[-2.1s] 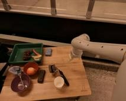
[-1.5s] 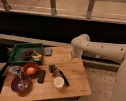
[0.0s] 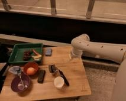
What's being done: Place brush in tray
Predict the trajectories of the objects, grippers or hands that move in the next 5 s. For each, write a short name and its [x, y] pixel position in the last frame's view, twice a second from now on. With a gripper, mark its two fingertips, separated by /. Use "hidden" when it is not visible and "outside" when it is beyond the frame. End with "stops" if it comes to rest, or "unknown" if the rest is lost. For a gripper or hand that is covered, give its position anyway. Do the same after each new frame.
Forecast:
black-handled dish brush: [59, 75] [59, 75] [59, 75] [59, 75] [59, 75] [60, 74] [60, 73] [60, 71] [58, 66] [53, 58] [43, 55]
robot's right gripper: [69, 61]/[79, 58] [66, 64]/[76, 60] [62, 67]/[72, 62] [58, 73]/[66, 66] [57, 74]/[65, 67] [57, 74]/[65, 67] [58, 74]/[65, 69] [61, 71]/[63, 70] [60, 66]/[62, 65] [54, 57]/[56, 56] [44, 55]/[46, 53]

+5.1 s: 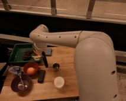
black-handled dish brush: [42, 54] [42, 54] [44, 54] [37, 48] [31, 44] [29, 44] [29, 44] [27, 45] [27, 48] [27, 51] [27, 54]
robot's right gripper: [42, 54]/[44, 53] [42, 54]/[44, 53] [44, 54]/[46, 53] [38, 49]/[40, 47] [32, 44]/[35, 42] [31, 44]/[33, 43] [31, 44]/[33, 43] [29, 45]/[31, 44] [28, 46]/[32, 45] [25, 49]/[34, 46] [25, 49]/[34, 46]

